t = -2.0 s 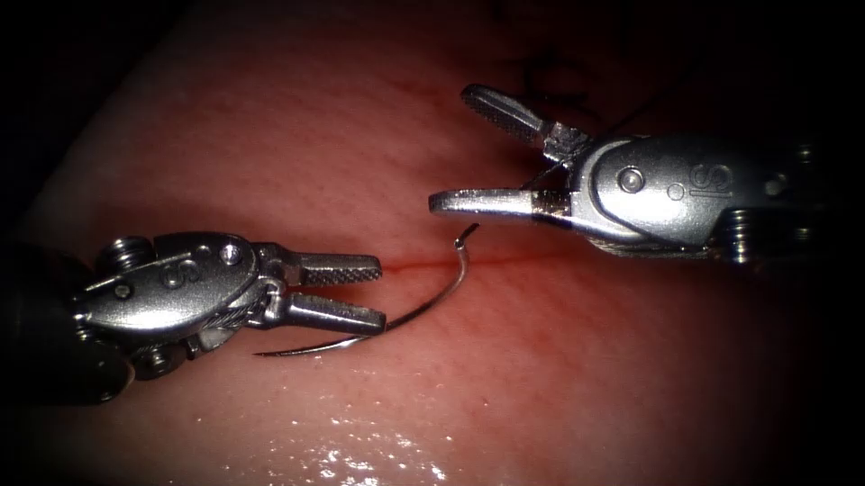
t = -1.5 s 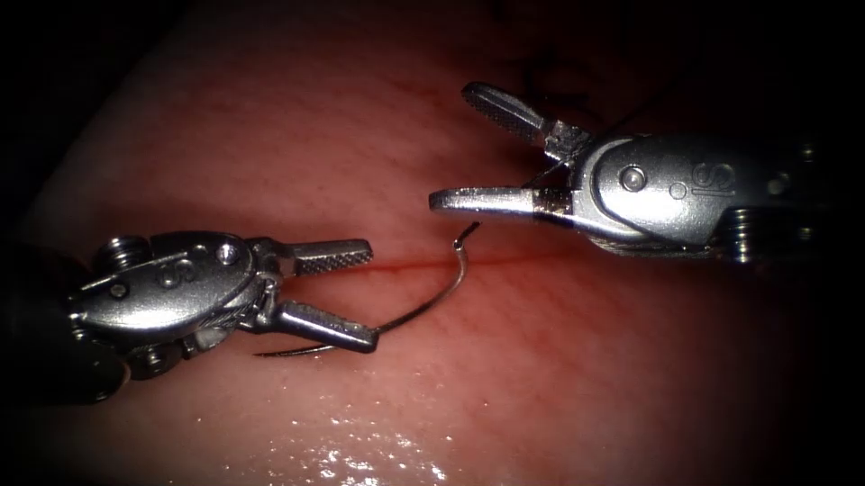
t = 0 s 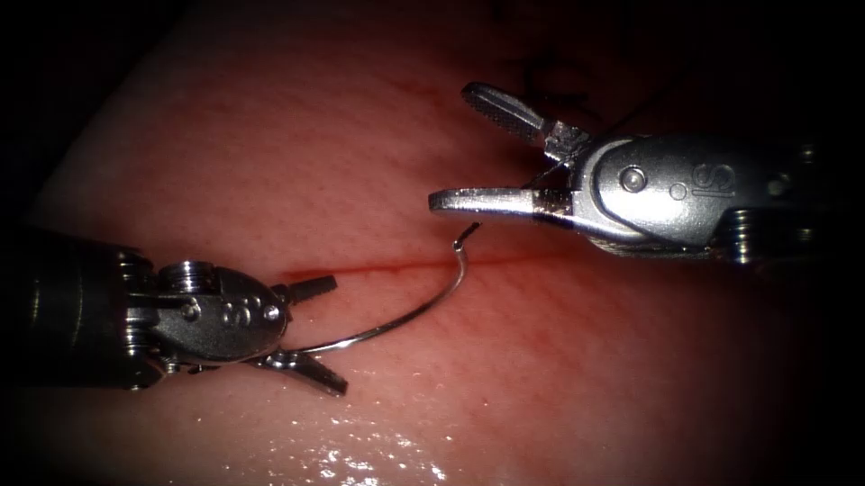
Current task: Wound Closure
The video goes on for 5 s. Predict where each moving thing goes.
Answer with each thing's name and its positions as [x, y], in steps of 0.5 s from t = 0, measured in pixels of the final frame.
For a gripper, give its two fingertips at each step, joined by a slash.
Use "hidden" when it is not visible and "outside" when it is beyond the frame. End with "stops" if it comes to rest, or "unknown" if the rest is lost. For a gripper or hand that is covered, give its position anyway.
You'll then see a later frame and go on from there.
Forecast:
curved suture needle with black thread: [389, 321] [389, 321] [395, 324] [392, 295] [394, 268] [399, 246] [399, 213] [408, 219] [423, 221] [439, 223] [444, 221]
left gripper: [334, 282]/[345, 389] [324, 298]/[334, 398] [327, 335]/[332, 371] [317, 327]/[322, 350] [315, 309]/[322, 332] [316, 296]/[326, 317] [316, 282]/[330, 302] [328, 296]/[343, 317] [341, 298]/[358, 322] [354, 301]/[373, 326] [359, 299]/[378, 325]
right gripper: [464, 90]/[431, 201] [464, 92]/[430, 201] [464, 92]/[430, 202] [465, 93]/[430, 203] [475, 88]/[433, 193] [493, 109]/[438, 188] [501, 166]/[441, 239] [496, 121]/[426, 178] [490, 124]/[417, 180] [484, 127]/[409, 183] [469, 134]/[404, 182]

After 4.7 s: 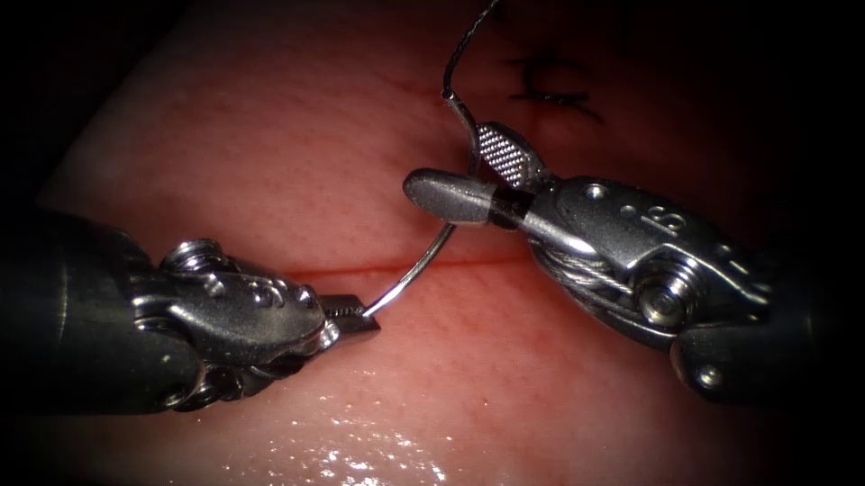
curved suture needle with black thread: [445, 224] [443, 219] [441, 214] [440, 211] [443, 220] [462, 240] [470, 235] [464, 223] [425, 216] [393, 212] [382, 219]
left gripper: [359, 302]/[378, 328] [359, 298]/[378, 323] [359, 293]/[377, 317] [349, 279]/[383, 322] [303, 229]/[414, 369] [286, 213]/[384, 381] [343, 266]/[368, 359] [339, 251]/[354, 325] [338, 270]/[347, 313] [337, 289]/[341, 306] [338, 307]/[342, 324]
right gripper: [481, 128]/[406, 184] [461, 138]/[403, 181] [441, 148]/[401, 178] [426, 157]/[400, 175] [435, 157]/[409, 174] [456, 161]/[434, 182] [462, 140]/[442, 171] [432, 140]/[427, 174] [389, 133]/[387, 167] [352, 128]/[352, 161] [341, 132]/[340, 165]

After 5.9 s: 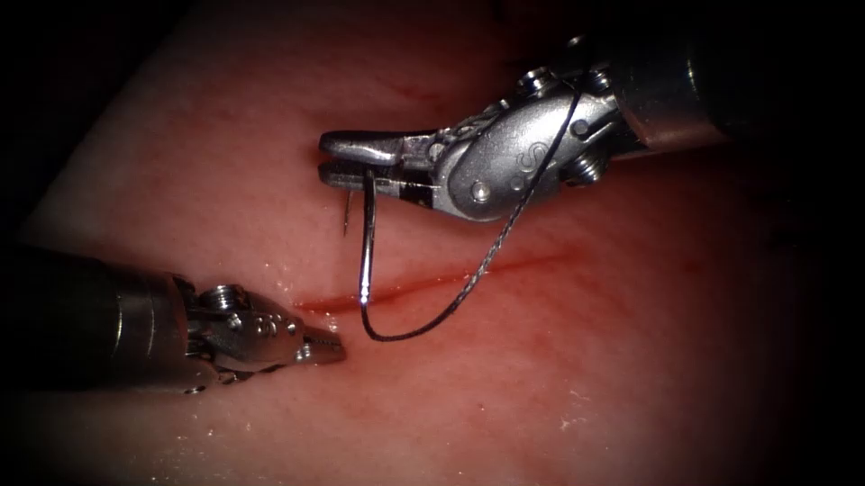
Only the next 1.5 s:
curved suture needle with black thread: [364, 232] [361, 239] [358, 247] [355, 252]
right gripper: [320, 140]/[319, 171] [318, 148]/[317, 178] [315, 156]/[315, 185] [314, 162]/[314, 190]

